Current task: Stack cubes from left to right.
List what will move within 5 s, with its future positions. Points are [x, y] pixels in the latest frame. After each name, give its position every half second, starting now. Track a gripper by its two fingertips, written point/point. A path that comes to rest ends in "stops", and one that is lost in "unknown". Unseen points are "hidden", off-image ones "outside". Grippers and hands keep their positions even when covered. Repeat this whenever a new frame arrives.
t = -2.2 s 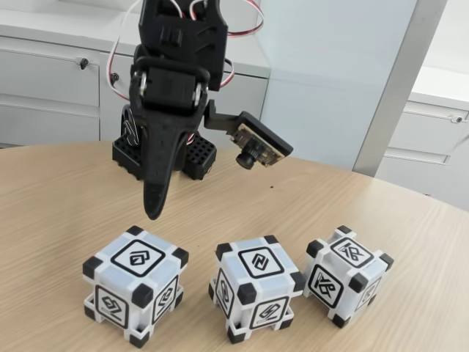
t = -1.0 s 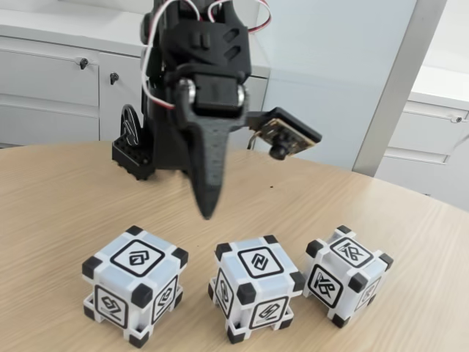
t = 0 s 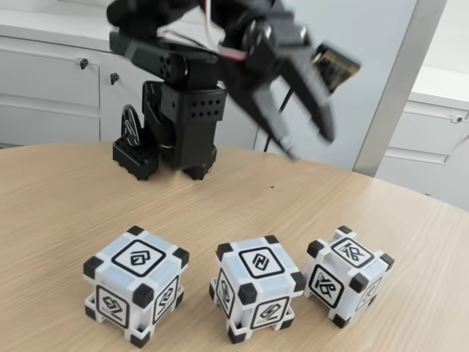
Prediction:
white cube with crossed-line symbols: [347, 275] [347, 275] [347, 275] [347, 275] [347, 275] [346, 274] [339, 269] [328, 259] [336, 220] [326, 135] [221, 109]
black robot gripper: [294, 158]/[330, 140] [322, 153]/[384, 140] [307, 205]/[375, 232] [322, 225]/[401, 267] [332, 219]/[416, 256] [327, 223]/[408, 263] [307, 239]/[371, 289] [303, 241]/[353, 289] [306, 203]/[364, 241] [289, 123]/[355, 144] [208, 104]/[231, 121]

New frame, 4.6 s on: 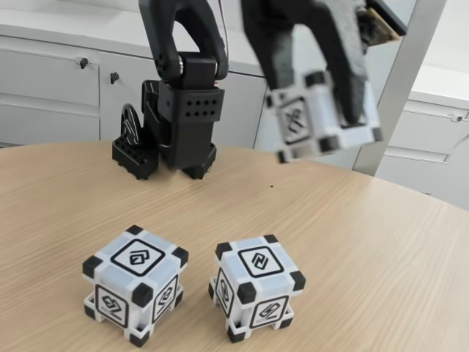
white cube with crossed-line symbols: [323, 116] [196, 107] [169, 169] [162, 172] [151, 181] [137, 184] [138, 196] [137, 199] [130, 189] [127, 203] [126, 211]
black robot gripper: [284, 105]/[353, 122] [188, 104]/[201, 120] [166, 164]/[172, 188] [162, 167]/[162, 193] [152, 174]/[146, 201] [140, 177]/[130, 204] [140, 187]/[133, 216] [140, 189]/[131, 218] [134, 182]/[123, 209] [131, 193]/[119, 223] [131, 196]/[118, 228]

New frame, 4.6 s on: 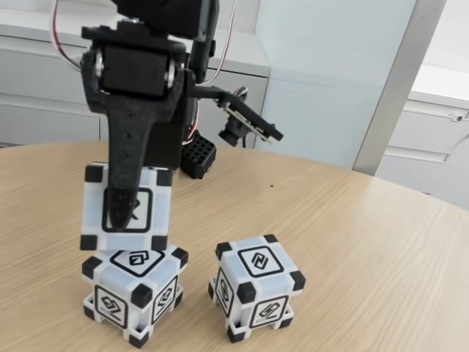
white cube with crossed-line symbols: [127, 207] [126, 212] [125, 217] [124, 221] [122, 228] [122, 233] [125, 232] [129, 232] stops
black robot gripper: [131, 196]/[119, 227] [131, 196]/[118, 229] [131, 196]/[117, 230] [130, 196]/[116, 232] [143, 194]/[145, 228] [153, 192]/[168, 223] [154, 189]/[169, 216] [155, 186]/[171, 210] [153, 171]/[166, 178] [214, 140]/[254, 146] [252, 147]/[328, 133]

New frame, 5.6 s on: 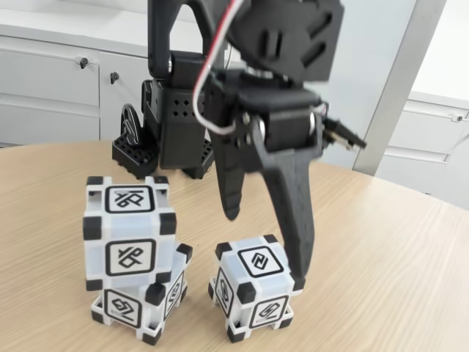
white cube with paperclip symbols: [256, 286] [256, 286] [249, 274] [249, 272] [263, 255] [268, 182] [254, 91] [244, 46] [215, 67] [168, 116] [149, 135]
black robot gripper: [232, 219]/[300, 277] [228, 247]/[280, 315] [228, 248]/[263, 304] [228, 247]/[260, 302] [238, 229]/[277, 276] [240, 158]/[276, 184] [232, 74]/[256, 73] [227, 33]/[251, 20] [203, 56]/[219, 52] [163, 108]/[160, 120] [149, 121]/[141, 139]

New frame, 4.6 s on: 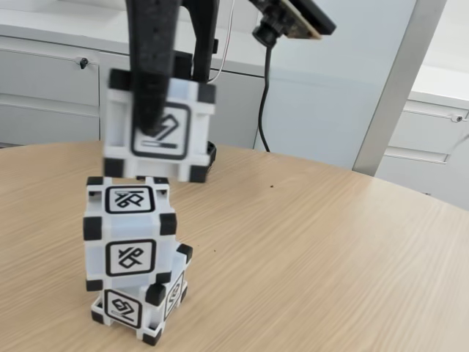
white cube with paperclip symbols: [159, 126] [147, 137] [135, 149] [122, 160] stops
black robot gripper: [155, 118]/[149, 134] [147, 122]/[139, 141] [139, 126]/[129, 147] [132, 130]/[119, 153] [131, 130]/[116, 153] [131, 130]/[114, 153] [132, 82]/[117, 60] outside outside outside [249, 175]/[255, 179]

